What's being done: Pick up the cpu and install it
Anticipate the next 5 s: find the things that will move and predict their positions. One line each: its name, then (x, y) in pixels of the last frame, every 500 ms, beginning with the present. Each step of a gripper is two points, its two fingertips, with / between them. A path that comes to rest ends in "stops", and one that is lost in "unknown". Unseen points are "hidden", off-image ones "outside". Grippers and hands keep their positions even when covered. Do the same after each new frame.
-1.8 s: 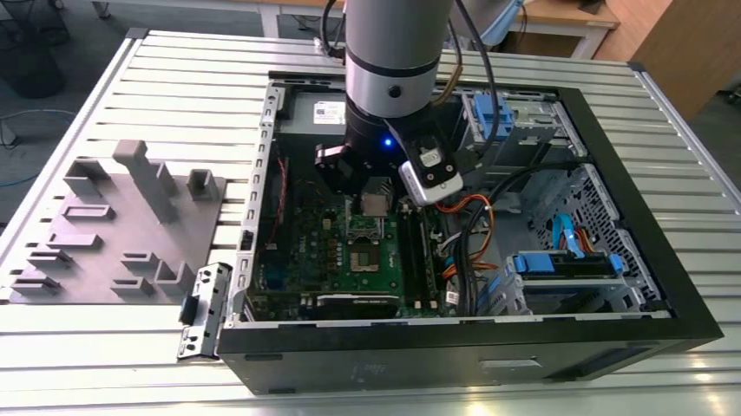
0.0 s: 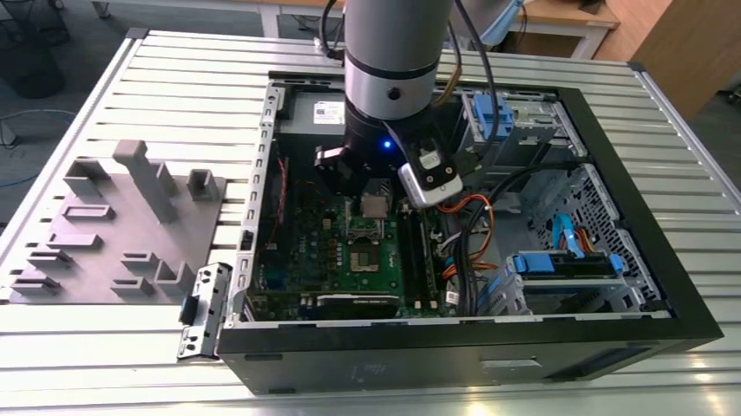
square silver CPU: (374, 206) (373, 210) (373, 215) (373, 217) (373, 217) (373, 218) (372, 222) (372, 226) (372, 231) (372, 235) (372, 241)
gripper: (392, 212)/(362, 212) (392, 216)/(362, 217) (391, 220)/(361, 221) (391, 222)/(361, 222) (391, 223)/(361, 224) (391, 223)/(361, 224) (391, 224)/(361, 224) (391, 227)/(361, 227) (391, 232)/(361, 233) (391, 239)/(361, 240) (391, 247)/(361, 248)

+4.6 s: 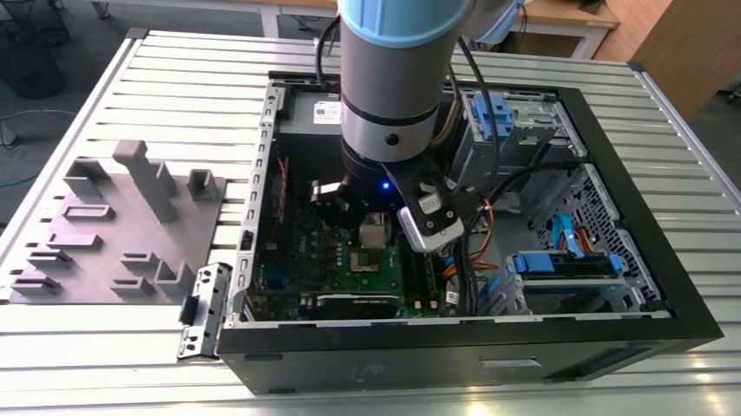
square silver CPU: (372, 236) (372, 242) (372, 246) (372, 247) stops
gripper: (391, 241)/(361, 242) (391, 248)/(361, 249) (391, 252)/(361, 253) stops

